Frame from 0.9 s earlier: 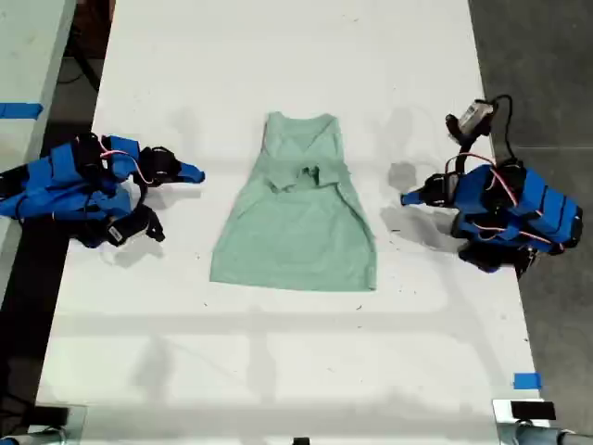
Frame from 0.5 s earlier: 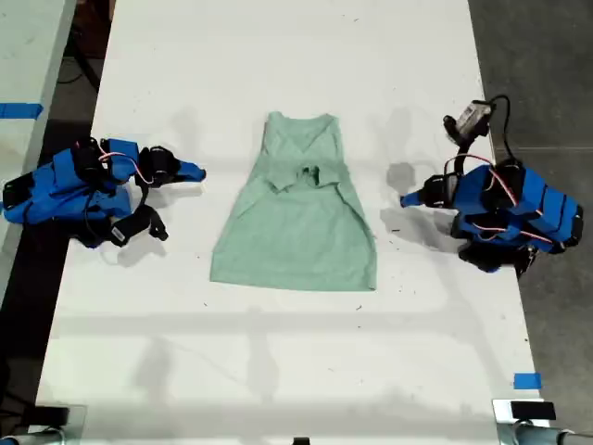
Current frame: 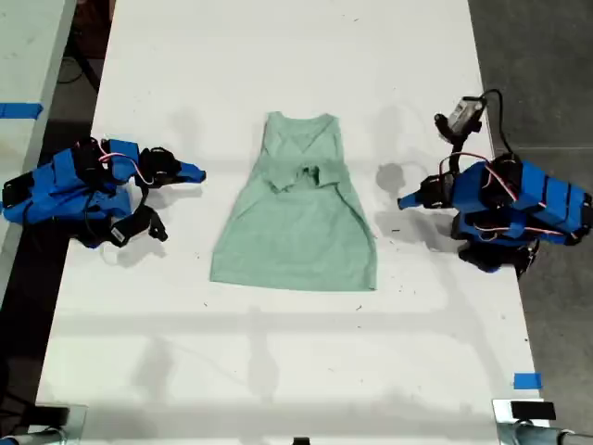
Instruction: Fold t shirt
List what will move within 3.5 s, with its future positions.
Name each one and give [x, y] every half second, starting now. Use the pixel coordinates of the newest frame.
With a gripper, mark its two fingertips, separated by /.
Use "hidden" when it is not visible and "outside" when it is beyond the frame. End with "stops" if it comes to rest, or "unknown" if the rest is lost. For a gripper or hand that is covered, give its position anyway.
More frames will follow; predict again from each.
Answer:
robot's right gripper: [405, 204]/[404, 204] [402, 241]/[383, 249] [387, 244]/[369, 251] [385, 243]/[384, 244] [362, 234]/[361, 234] [322, 254]/[301, 262] [354, 226]/[338, 233] [406, 213]/[404, 213]

